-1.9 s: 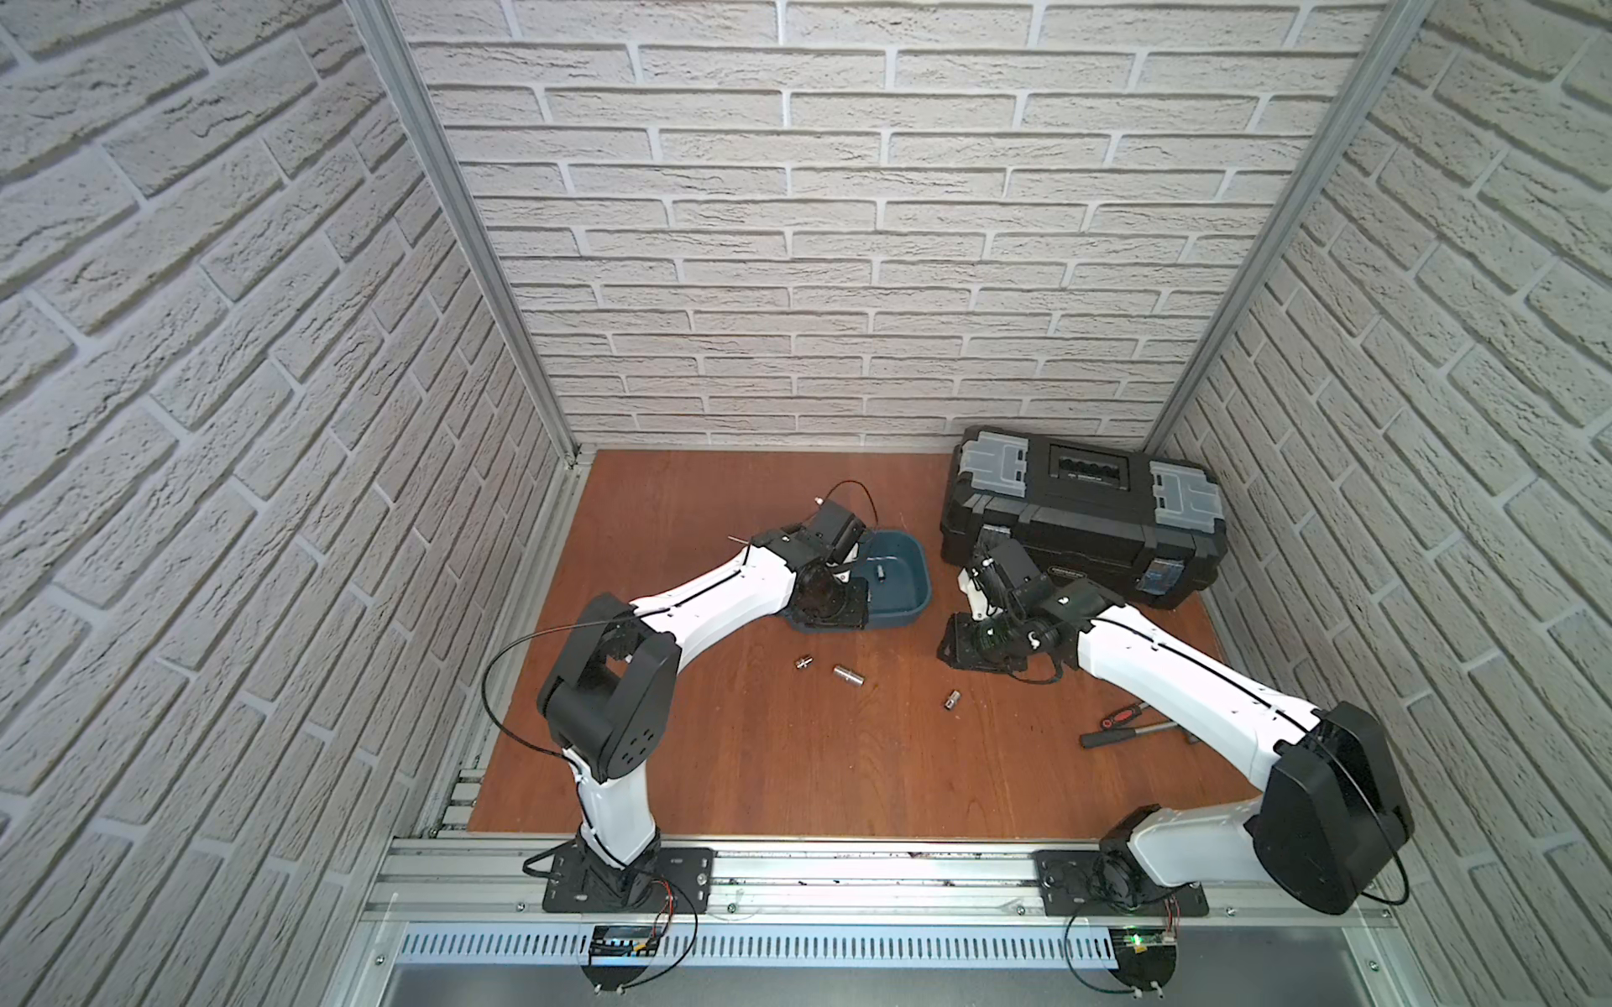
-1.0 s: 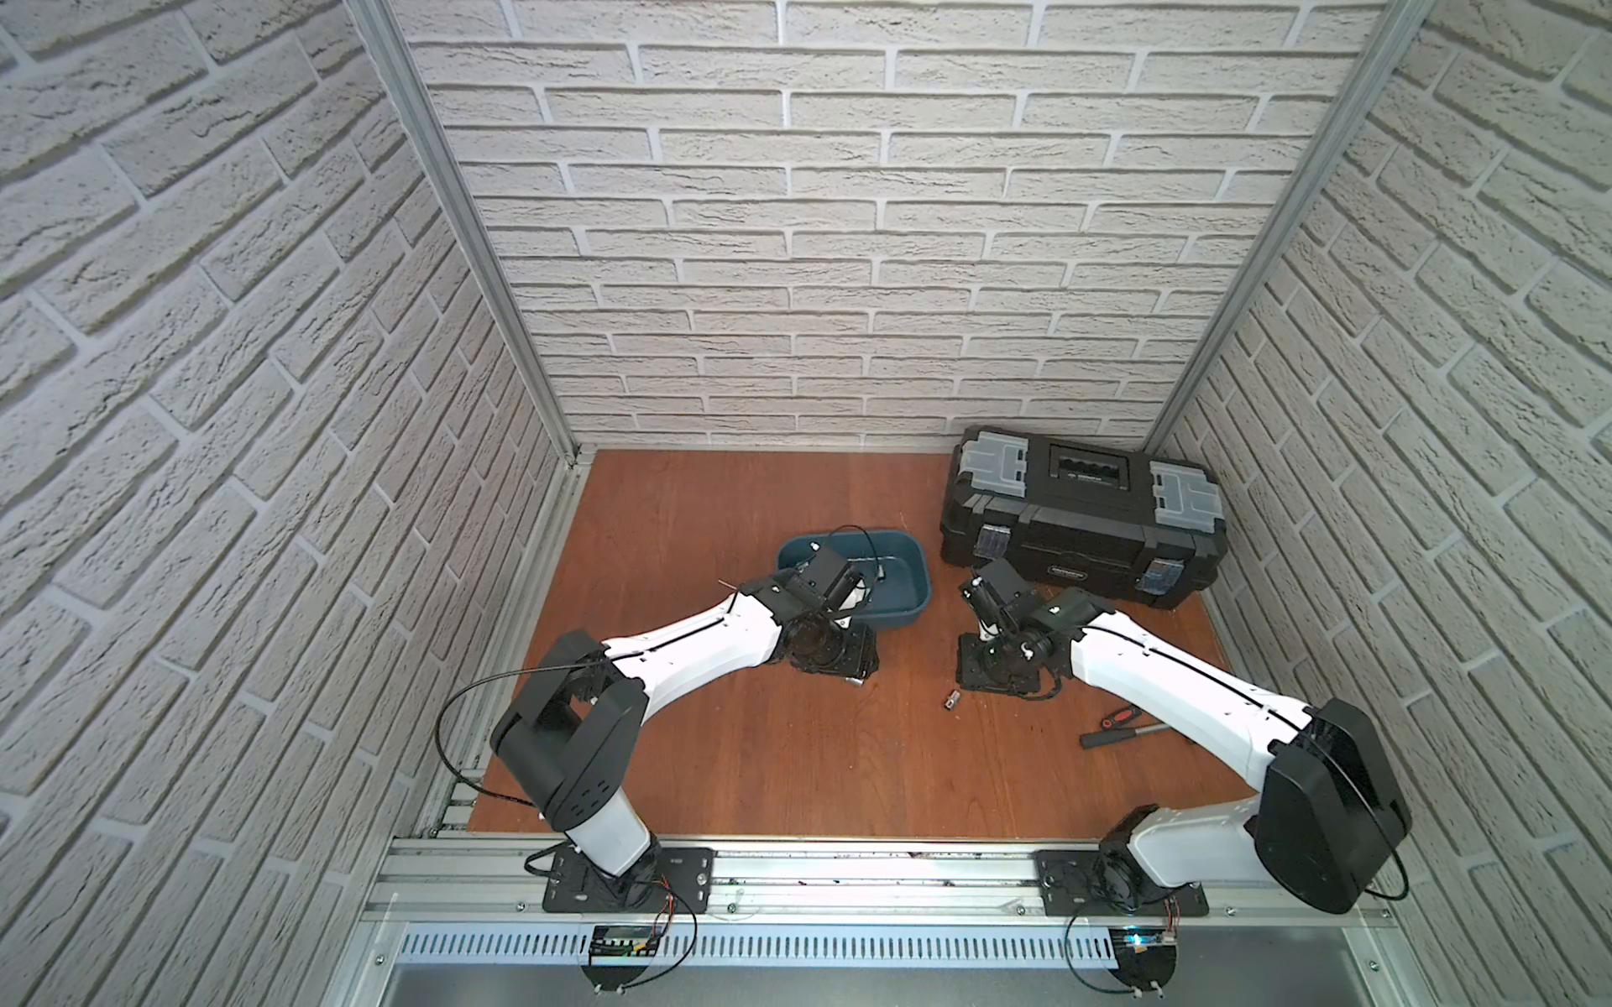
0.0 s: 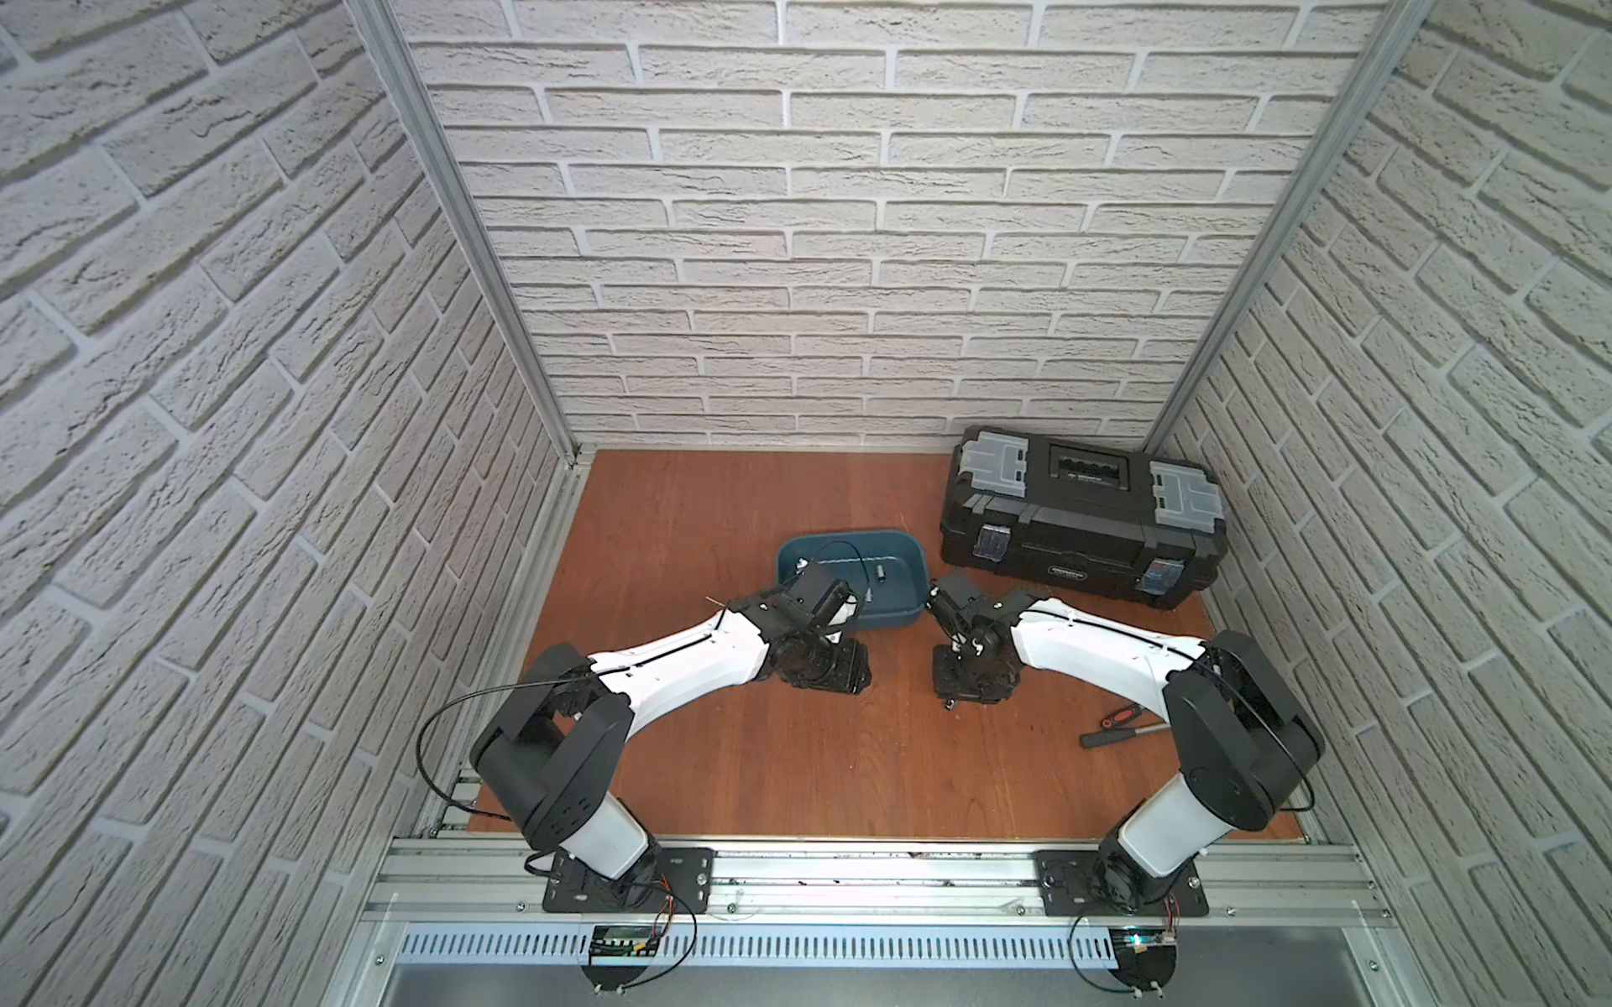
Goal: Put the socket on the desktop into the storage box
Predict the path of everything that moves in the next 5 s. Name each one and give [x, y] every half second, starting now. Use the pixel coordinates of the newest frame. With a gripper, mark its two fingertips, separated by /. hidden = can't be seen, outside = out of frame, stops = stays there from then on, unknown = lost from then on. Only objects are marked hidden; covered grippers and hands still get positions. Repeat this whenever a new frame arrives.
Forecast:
robot's left gripper: [835, 679]/[870, 682] [835, 679]/[870, 682] [835, 678]/[870, 682] [834, 679]/[868, 682] [820, 660]/[856, 661] [797, 635]/[835, 632] [773, 639]/[813, 632] [764, 640]/[805, 631] [762, 649]/[802, 639] stops
robot's right gripper: [941, 694]/[964, 697] [940, 696]/[960, 698] [939, 698]/[955, 700] [939, 698]/[949, 699] [921, 661]/[931, 662] [883, 608]/[893, 609] [858, 587]/[868, 587] [857, 579]/[866, 579] [859, 574]/[868, 575] stops

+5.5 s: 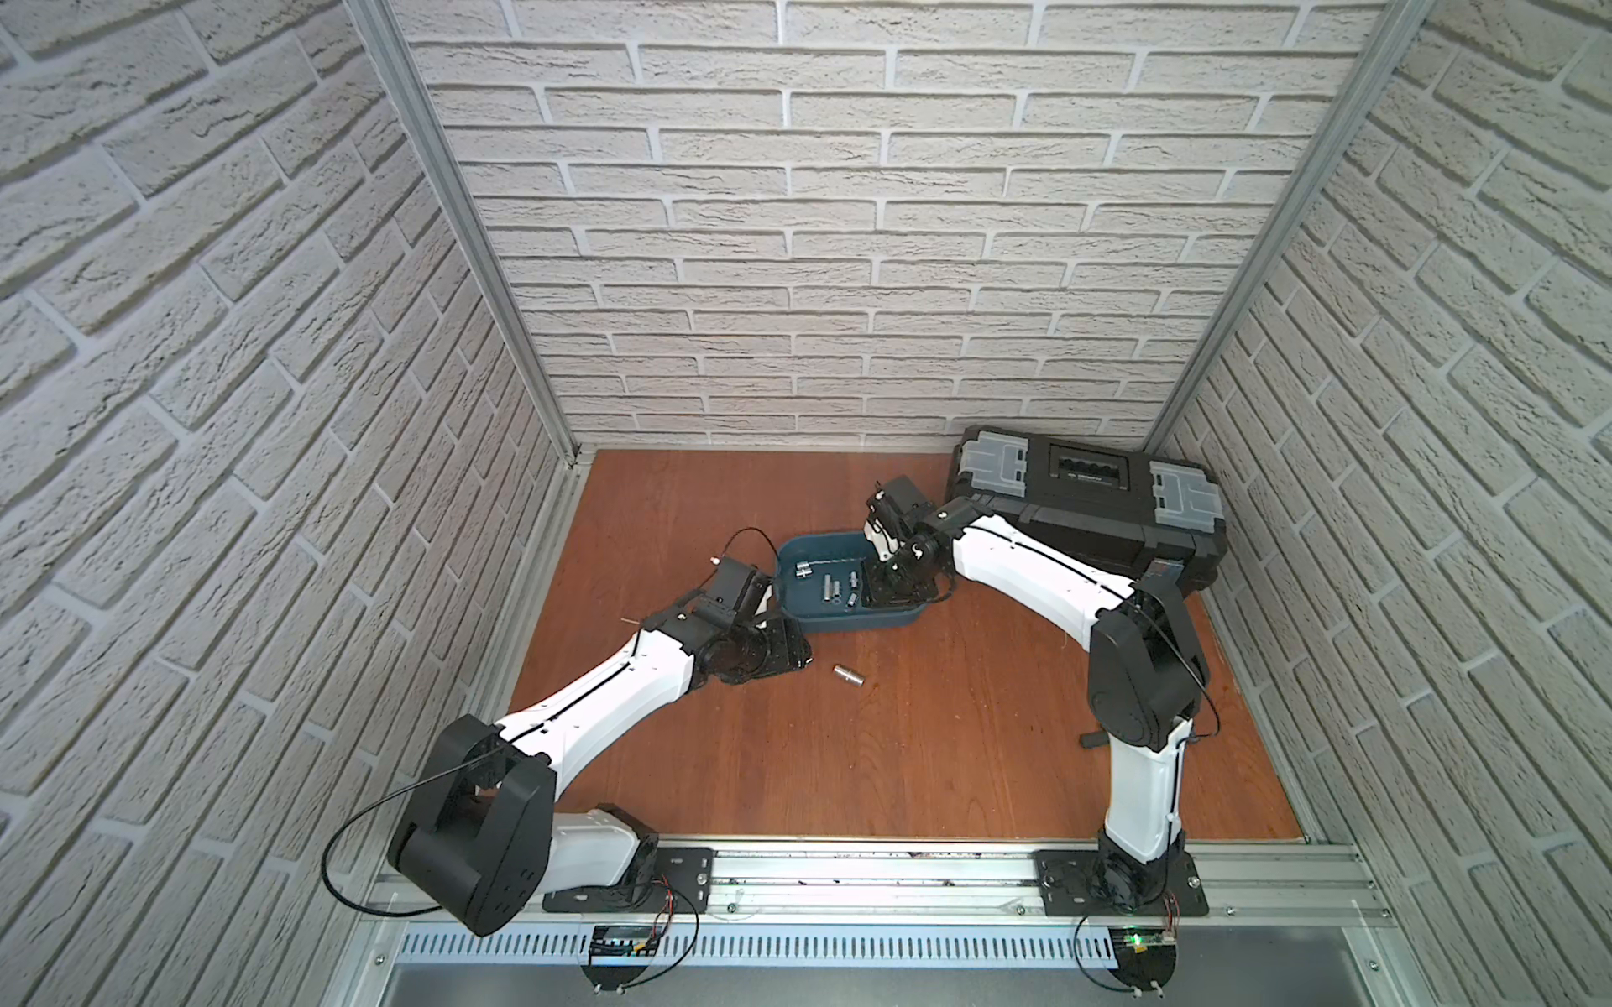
robot's left gripper: [769, 663]/[808, 653] [758, 685]/[795, 669] [757, 696]/[793, 676] [756, 698]/[791, 677] [754, 698]/[790, 677] [753, 700]/[788, 679] [752, 698]/[787, 677] [752, 698]/[787, 677] [754, 698]/[789, 676] [763, 675]/[798, 654] [772, 647]/[807, 627]
robot's right gripper: [864, 603]/[883, 601] [853, 639]/[872, 634] [842, 652]/[860, 645] [839, 668]/[859, 659] [839, 682]/[856, 674] [839, 685]/[851, 679] [839, 685]/[848, 680] [839, 685]/[848, 680] [840, 685]/[849, 681] [844, 660]/[853, 656] [847, 620]/[856, 618]

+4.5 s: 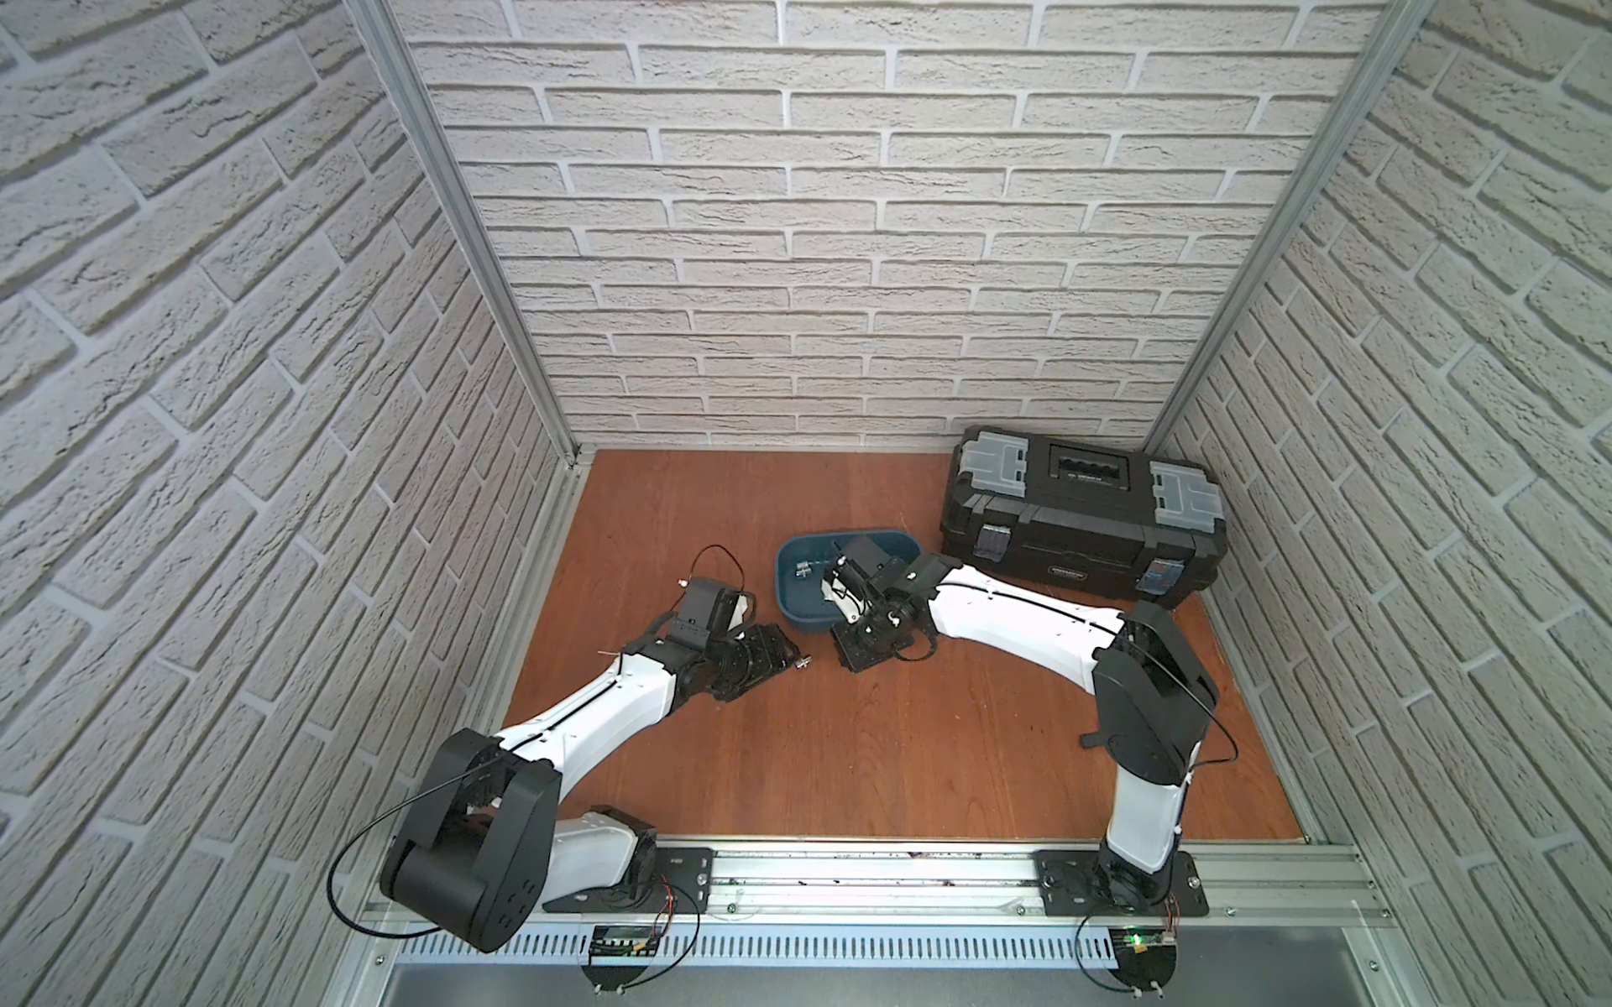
robot's left gripper: [763, 674]/[798, 654] [772, 647]/[807, 626] [777, 629]/[811, 609] [775, 633]/[810, 614] [776, 637]/[811, 619] [774, 639]/[810, 621] [773, 645]/[810, 630] [770, 654]/[809, 645] [777, 662]/[817, 661] [785, 656]/[822, 662] [790, 658]/[823, 669]
robot's right gripper: [844, 660]/[853, 656] [847, 620]/[856, 618] [834, 590]/[843, 588] [838, 570]/[847, 570] [840, 578]/[848, 578] [842, 574]/[856, 575] [846, 579]/[861, 579] [861, 599]/[877, 598] [884, 648]/[900, 645] [890, 667]/[904, 663] [890, 668]/[904, 663]

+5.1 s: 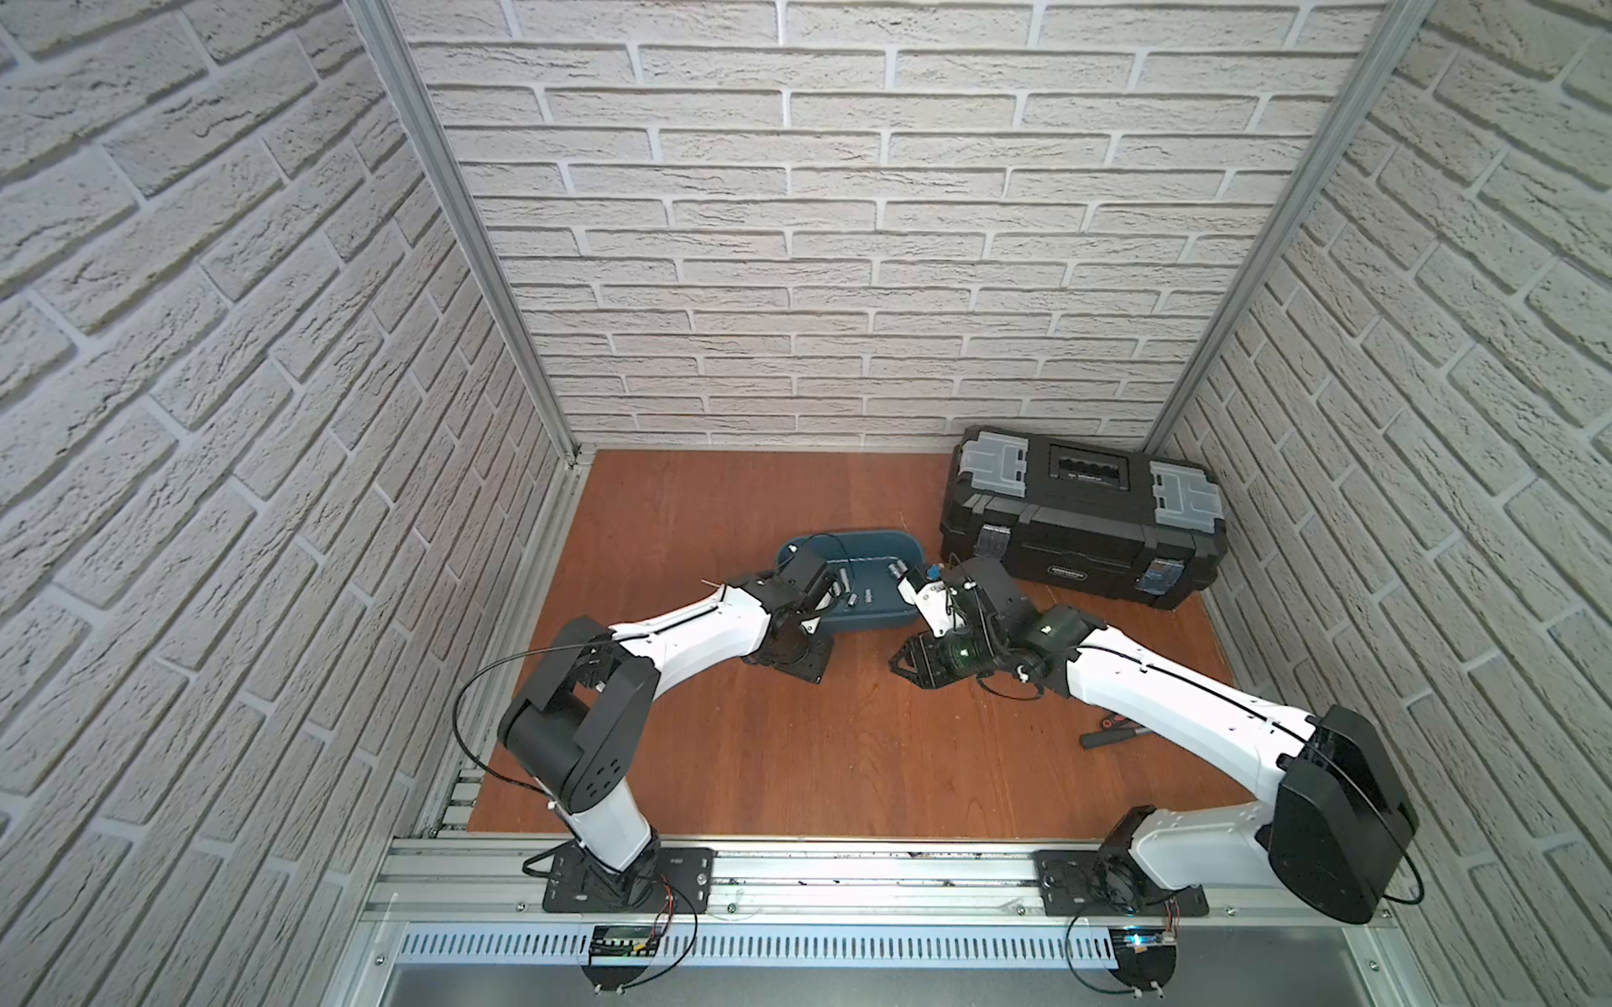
robot's left gripper: [789, 658]/[821, 670] [792, 657]/[818, 669] [797, 659]/[816, 669] [805, 665]/[815, 669] [809, 657]/[819, 661] [820, 636]/[830, 639] [840, 609]/[850, 612] [847, 586]/[857, 588] [857, 573]/[867, 575] stops
robot's right gripper: [890, 668]/[904, 663] [892, 673]/[907, 668] [891, 674]/[906, 669] [890, 674]/[905, 670] [890, 674]/[904, 669] [887, 668]/[904, 664] [893, 644]/[913, 641] [911, 624]/[932, 623] stops

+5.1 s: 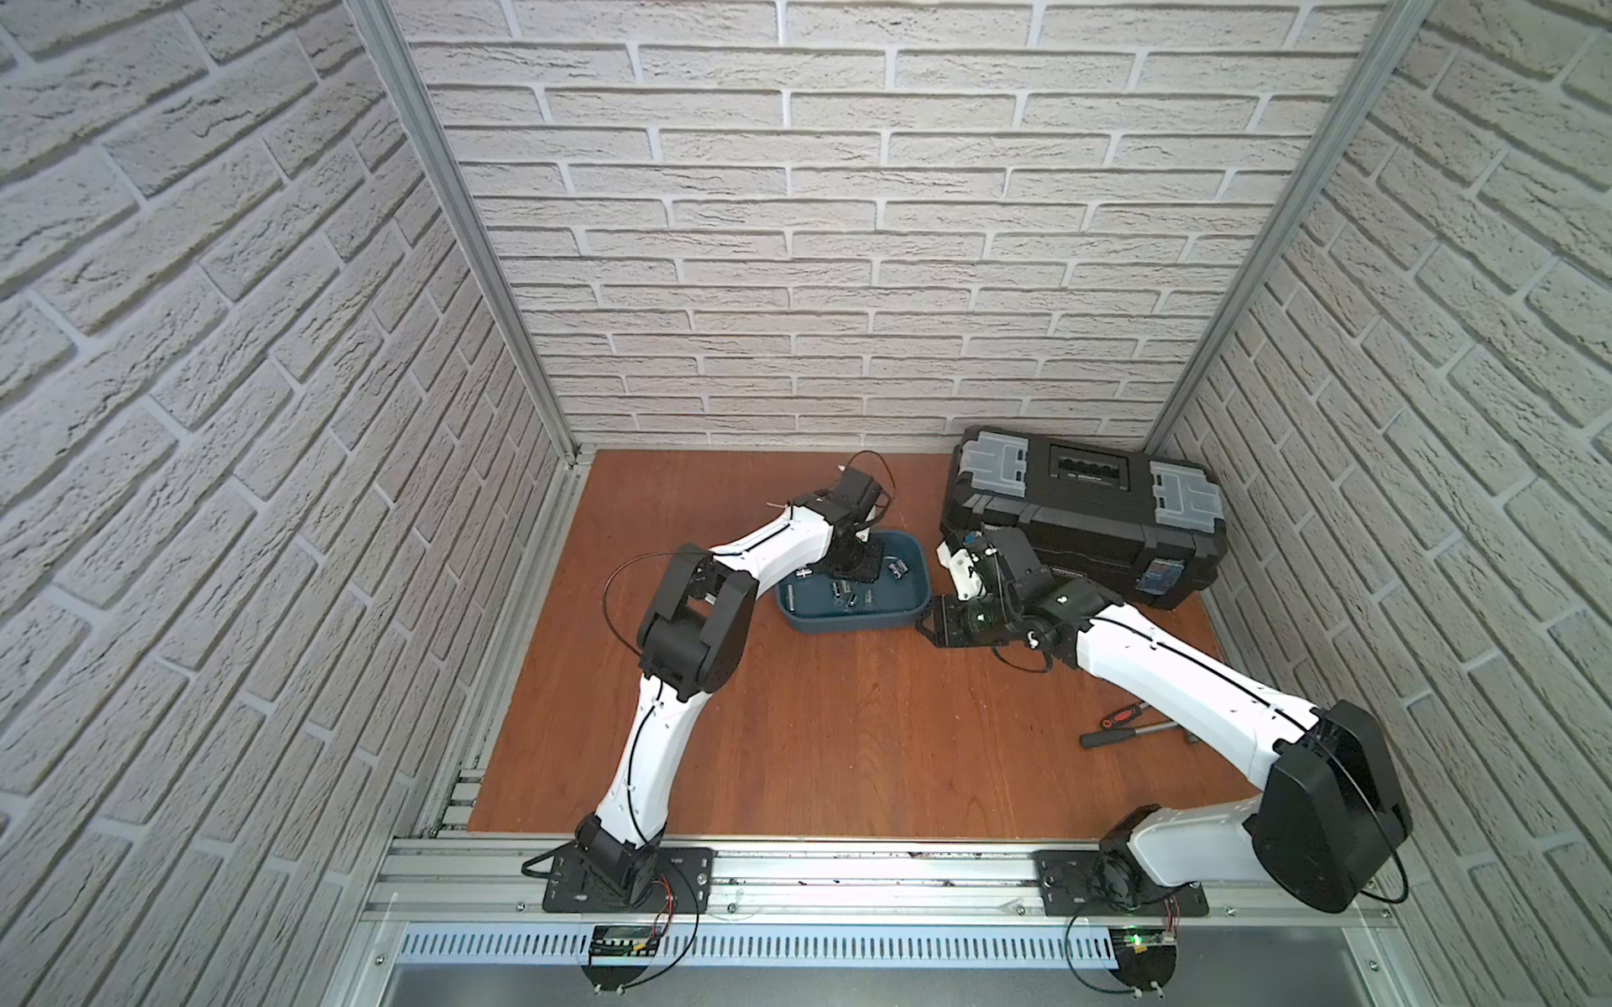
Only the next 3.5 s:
robot's left gripper: [857, 572]/[876, 574] [836, 566]/[868, 569] [786, 584]/[843, 590] [740, 589]/[801, 592] [665, 594]/[730, 593] [586, 621]/[652, 611] [577, 624]/[639, 611] [598, 597]/[658, 590]
robot's right gripper: [917, 625]/[939, 624] [915, 623]/[939, 622] [895, 616]/[945, 613] [892, 601]/[943, 597] [921, 576]/[978, 571] [1015, 576]/[1080, 575] [1056, 590]/[1119, 600] [1030, 593]/[1089, 595]

